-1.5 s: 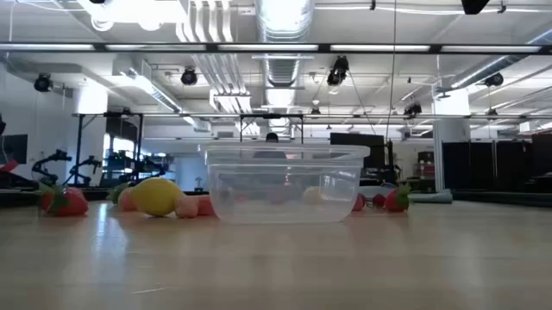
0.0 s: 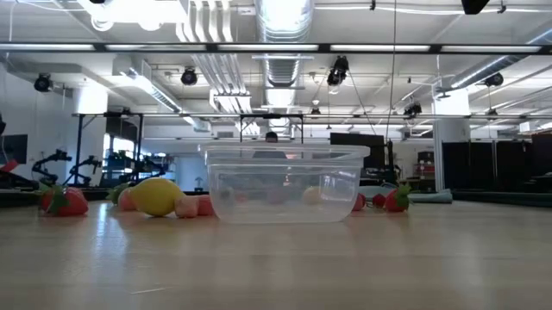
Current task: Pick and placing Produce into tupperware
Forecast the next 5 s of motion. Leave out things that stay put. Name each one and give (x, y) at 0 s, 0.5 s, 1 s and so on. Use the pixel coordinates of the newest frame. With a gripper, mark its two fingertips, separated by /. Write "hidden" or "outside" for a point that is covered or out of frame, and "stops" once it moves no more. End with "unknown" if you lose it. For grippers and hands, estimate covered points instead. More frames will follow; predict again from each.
robot's left gripper: outside outside outside outside outside outside outside outside outside (181, 6)/(181, 6) (184, 7)/(184, 7)
robot's right gripper: outside outside outside outside outside outside (347, 32)/(349, 37) (347, 114)/(352, 117) (333, 155)/(343, 159) (319, 171)/(335, 176) (308, 191)/(324, 194)

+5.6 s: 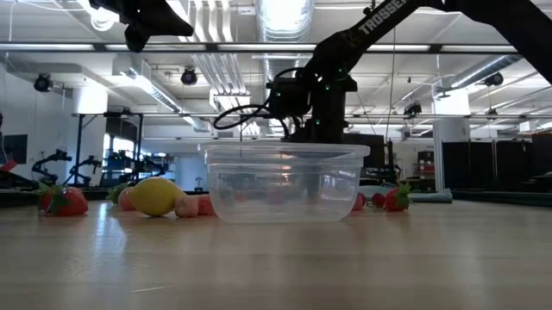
yellow toy banana bunch: (314, 195) (314, 195) (314, 195) (314, 195) (314, 195) (314, 195) (314, 195) hidden hidden hidden (294, 97)
robot's right gripper: (312, 204)/(327, 205) (313, 196)/(323, 197) (311, 200)/(325, 200) (313, 201)/(325, 201) (314, 167)/(323, 169) (314, 184)/(331, 184) (311, 202)/(328, 199) (314, 203)/(325, 201) (316, 203)/(324, 201) (316, 172)/(325, 172) (271, 83)/(279, 97)

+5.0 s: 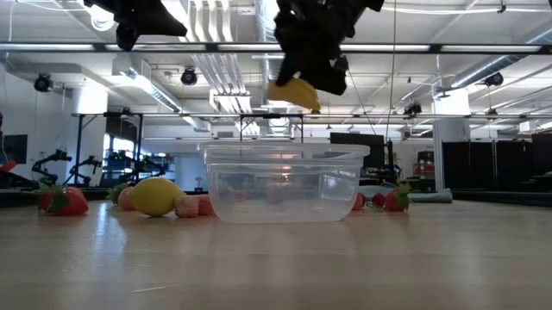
yellow toy banana bunch: (294, 94) (292, 141) (281, 165) (269, 187) (264, 197) stops
red strawberry with green leaves: (397, 200) (397, 200) (397, 200) (397, 200) (397, 200) (397, 199) (398, 198) (392, 183) (322, 107) (299, 185) (307, 196)
robot's left gripper: (179, 12)/(179, 12) outside (164, 2)/(164, 2) (178, 36)/(178, 36) outside outside outside outside outside outside outside
robot's right gripper: (276, 84)/(284, 98) (263, 138)/(279, 150) (264, 130)/(292, 147) (377, 132)/(395, 133) (394, 182)/(412, 181) (384, 202)/(403, 202) (379, 208)/(393, 207) (386, 202)/(397, 201) (296, 98)/(309, 110) (269, 154)/(291, 163) (345, 137)/(344, 135)

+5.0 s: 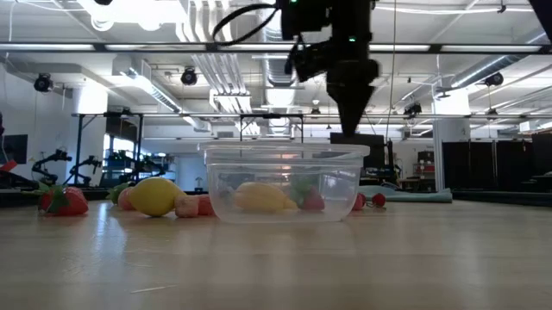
dark red cherry: (379, 201) (379, 201) (379, 201) (379, 201) (379, 201) (379, 201) (379, 201) (381, 200) (382, 200) (383, 193) (370, 167)
robot's right gripper: (350, 138)/(346, 137) (379, 168)/(363, 164) (386, 196)/(370, 191) (390, 204)/(375, 199) (392, 212)/(376, 207) (383, 209)/(369, 204) (382, 207)/(374, 204) (381, 205)/(376, 203) (384, 207)/(377, 205) (387, 206)/(383, 204) (367, 173)/(365, 172)

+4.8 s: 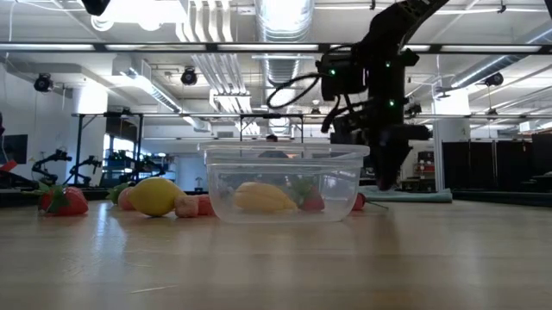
dark red cherry: (384, 183) (349, 142) (323, 135) (292, 158) (295, 198) stops
robot's right gripper: (383, 190)/(379, 189) (344, 149)/(343, 150) (320, 138)/(320, 140) (285, 155)/(289, 156) (291, 142)/(298, 146) (367, 161)/(370, 159) (363, 183)/(365, 181) (359, 188)/(358, 189) (362, 194)/(359, 196) stops

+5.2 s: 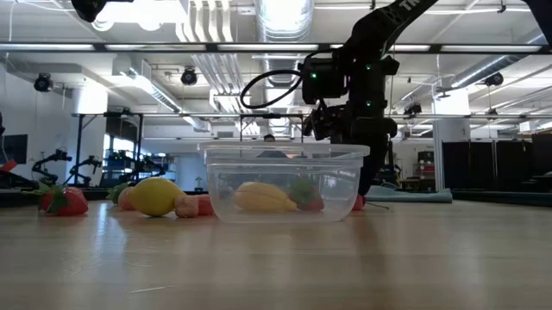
robot's right gripper: (361, 195)/(358, 196) (364, 192)/(358, 193) (355, 181)/(347, 184) (353, 190)/(338, 189) (360, 209)/(346, 206) (359, 207)/(346, 204) (357, 205)/(346, 202) (359, 202)/(351, 200) (357, 201)/(349, 200) (364, 206)/(354, 204) (359, 207)/(351, 204)

